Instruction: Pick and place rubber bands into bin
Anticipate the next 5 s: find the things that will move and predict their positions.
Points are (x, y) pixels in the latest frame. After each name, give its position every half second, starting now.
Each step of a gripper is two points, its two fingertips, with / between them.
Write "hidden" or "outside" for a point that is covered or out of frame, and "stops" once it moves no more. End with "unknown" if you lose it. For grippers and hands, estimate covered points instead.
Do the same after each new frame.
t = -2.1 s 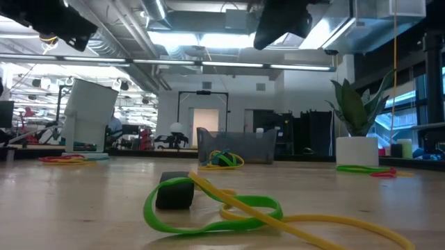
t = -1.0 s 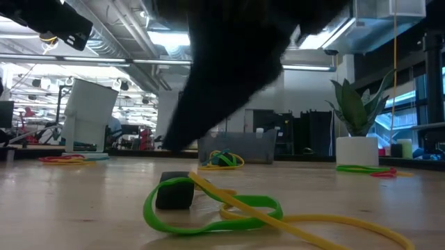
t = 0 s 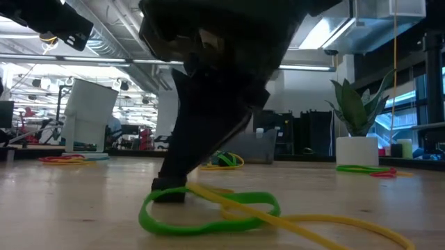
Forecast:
black rubber band roll: (169, 190) (225, 152) (258, 105) (253, 76) (250, 121) hidden hidden hidden hidden hidden hidden
robot's left gripper: (90, 27)/(90, 26) (90, 27)/(90, 27) (94, 30)/(94, 29) (120, 43)/(120, 43) (155, 40)/(155, 40) (168, 41)/(168, 41) (168, 41)/(168, 41) (168, 44)/(168, 44) (172, 55)/(172, 55) (209, 55)/(209, 55) (227, 102)/(229, 101)
robot's right gripper: (164, 184)/(165, 184) (210, 148)/(210, 148) (254, 100)/(254, 100) (253, 67)/(253, 67) (246, 114)/(246, 114) (248, 142)/(248, 142) (247, 141)/(250, 142) (258, 85)/(260, 87) (282, 45)/(283, 45) (326, 60)/(326, 60) (344, 57)/(344, 57)

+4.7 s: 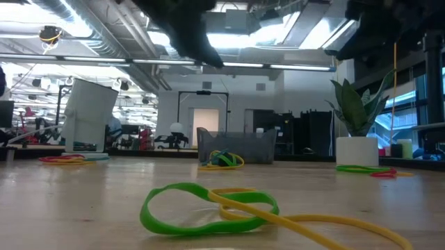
blue rubber band: (222, 158) (222, 158) (221, 158) (221, 158) (221, 143) (223, 108) (221, 80) (211, 62) (219, 99) hidden hidden
robot's left gripper: (222, 68)/(223, 68) (229, 120)/(232, 119) (222, 150)/(227, 152) (220, 156)/(223, 157) (226, 135)/(226, 135) (228, 83)/(228, 83) (220, 42)/(221, 42) (219, 29)/(219, 29) (228, 76)/(228, 76) (226, 129)/(226, 129) (217, 136)/(218, 136)

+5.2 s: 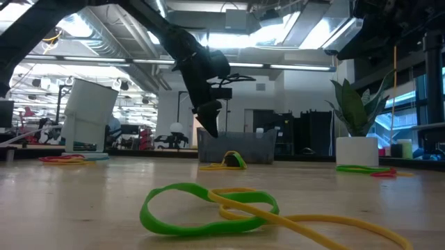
robot's left gripper: (215, 137)/(216, 138) (220, 121)/(221, 121) (222, 87)/(223, 87) (215, 82)/(215, 82) (171, 57)/(171, 57) (115, 53)/(115, 53) (92, 50)/(92, 50) (87, 50)/(87, 50) (92, 49)/(92, 48) (104, 44)/(104, 44) (104, 44)/(104, 44)
robot's right gripper: (337, 58)/(337, 59) (337, 58)/(337, 59) (337, 58)/(337, 59) (337, 58)/(337, 59) (325, 41)/(325, 41) (315, 52)/(315, 52) (415, 96)/(412, 97) outside/(424, 154) outside outside (421, 83)/(421, 83)

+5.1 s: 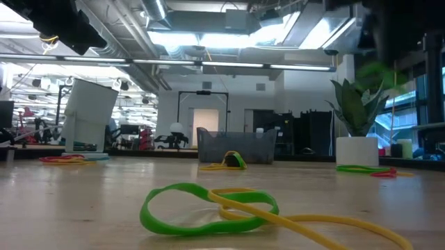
green rubber band: (381, 78) (286, 62) (243, 91) (245, 129) hidden hidden hidden hidden hidden hidden hidden
robot's left gripper: (104, 44)/(104, 44) (104, 44)/(104, 44) (111, 48)/(111, 48) (122, 58)/(122, 58) (125, 63)/(125, 63) (125, 63)/(125, 63) (124, 62)/(124, 62) (123, 61)/(123, 61) (126, 63)/(125, 61) (112, 84)/(114, 83) (66, 128)/(68, 129)
robot's right gripper: (388, 67)/(388, 67) (275, 39)/(275, 39) (241, 79)/(241, 79) (249, 126)/(250, 127) (246, 138)/(249, 139) (248, 136)/(253, 137) (265, 87)/(266, 88) (326, 84)/(326, 85) (373, 125)/(373, 125) (342, 102)/(341, 102) (332, 81)/(332, 81)

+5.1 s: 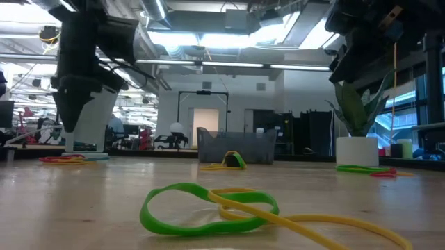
red rubber band: (60, 158) (60, 158) (60, 158) (65, 156) (86, 142) (107, 128) (154, 79) (216, 51) (239, 98) (216, 135) hidden
robot's left gripper: (69, 130)/(70, 131) (74, 145)/(75, 147) (74, 155)/(75, 157) (73, 156)/(73, 157) (74, 140)/(74, 140) (101, 92)/(101, 92) (155, 49)/(155, 49) (223, 16)/(223, 15) (236, 83)/(236, 83) (217, 132)/(217, 132) (216, 144)/(218, 144)
robot's right gripper: (332, 81)/(332, 81) (332, 81)/(331, 81) (332, 81)/(331, 81) (331, 81)/(331, 81) (331, 81)/(331, 81) (327, 84)/(327, 84) (326, 86)/(326, 86) (327, 87)/(327, 87) (327, 87)/(327, 87) (320, 90)/(320, 90) (320, 90)/(320, 90)

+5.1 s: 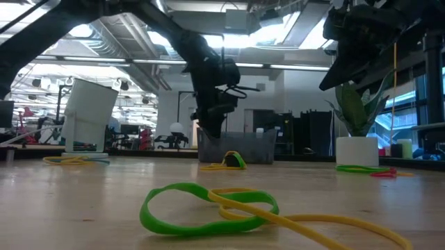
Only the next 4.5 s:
robot's left gripper: (216, 144)/(218, 144) (216, 124)/(219, 124) (209, 93)/(212, 92) (200, 61)/(200, 61) (163, 61)/(163, 61) (120, 65)/(119, 65) (112, 59)/(112, 59) stops
robot's right gripper: (320, 90)/(320, 90) (320, 90)/(320, 90) (321, 91)/(321, 91) (317, 86)/(317, 87) (307, 75)/(307, 76) (285, 44)/(285, 44) (325, 92)/(326, 92) (353, 142)/(365, 141) (346, 171)/(371, 173) (359, 178)/(374, 177)

